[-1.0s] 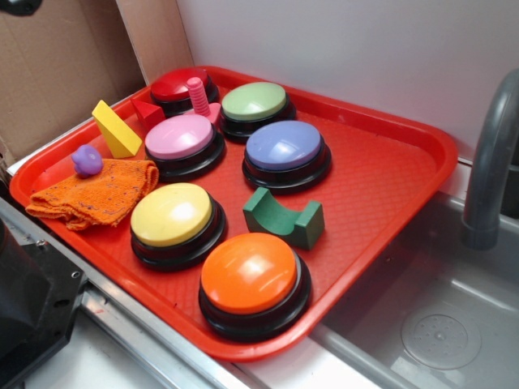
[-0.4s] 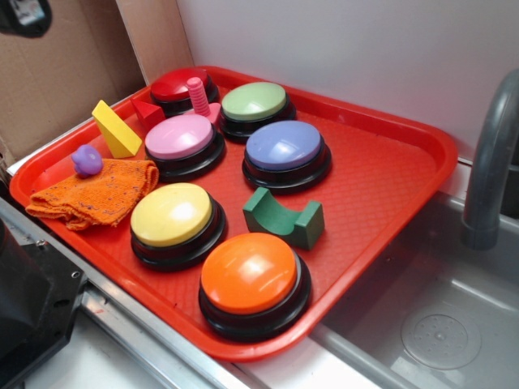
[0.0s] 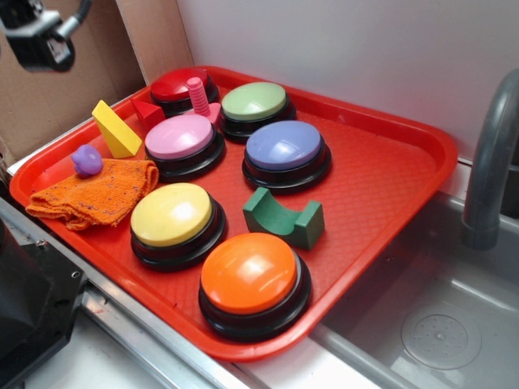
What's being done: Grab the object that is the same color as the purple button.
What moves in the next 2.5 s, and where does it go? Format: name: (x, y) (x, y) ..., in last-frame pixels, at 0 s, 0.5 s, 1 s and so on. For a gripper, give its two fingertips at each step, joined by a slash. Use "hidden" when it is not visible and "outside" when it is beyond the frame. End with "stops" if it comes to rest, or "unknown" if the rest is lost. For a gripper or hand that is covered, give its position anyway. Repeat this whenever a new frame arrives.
small purple toy: (87, 161) (87, 161) (87, 161) (85, 160) (75, 154) (64, 149)
robot's right gripper: outside/(57, 73) (16, 128)/(78, 126) (35, 151)/(92, 146) (59, 162)/(113, 158) (68, 168)/(103, 163) (66, 162)/(91, 159)

